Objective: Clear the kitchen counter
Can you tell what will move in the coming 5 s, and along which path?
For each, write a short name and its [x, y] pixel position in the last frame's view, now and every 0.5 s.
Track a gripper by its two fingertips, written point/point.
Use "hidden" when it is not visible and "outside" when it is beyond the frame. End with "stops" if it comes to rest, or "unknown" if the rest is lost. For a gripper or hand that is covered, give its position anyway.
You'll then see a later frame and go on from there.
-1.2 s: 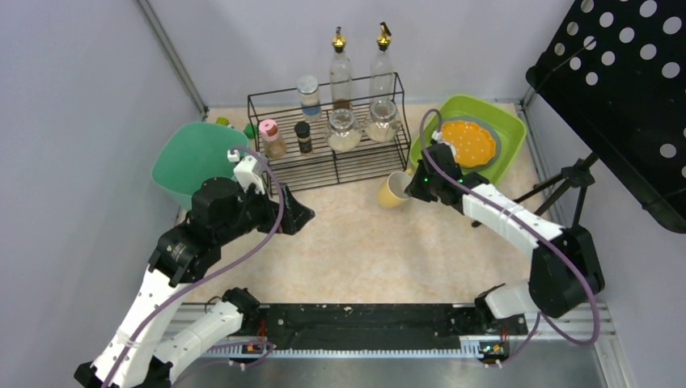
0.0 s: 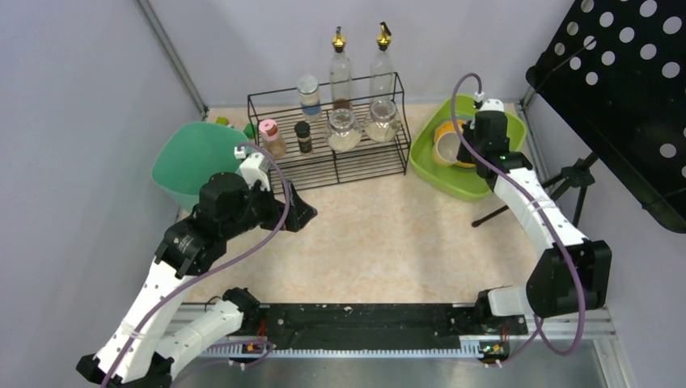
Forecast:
yellow mug: [448, 146] [445, 146] [443, 145] [443, 157] [443, 162] [444, 162] [445, 162] [445, 162] hidden hidden [445, 162]
robot's left gripper: [287, 207]/[315, 211] [290, 206]/[317, 211] [293, 208]/[320, 214] [294, 208]/[321, 215] [294, 208]/[321, 215] [294, 208]/[321, 215] [293, 207]/[321, 212] [289, 199]/[318, 203] [284, 194]/[314, 196] [282, 190]/[313, 190] [295, 186]/[324, 189]
robot's right gripper: [463, 148]/[464, 149] [457, 142]/[458, 142] [451, 139]/[452, 138] [446, 155]/[446, 154] [446, 157]/[448, 155] [439, 157]/[457, 138] [430, 127]/[452, 105] [397, 128]/[424, 108] [368, 151]/[390, 134] [334, 189]/[360, 170] [346, 195]/[376, 179]

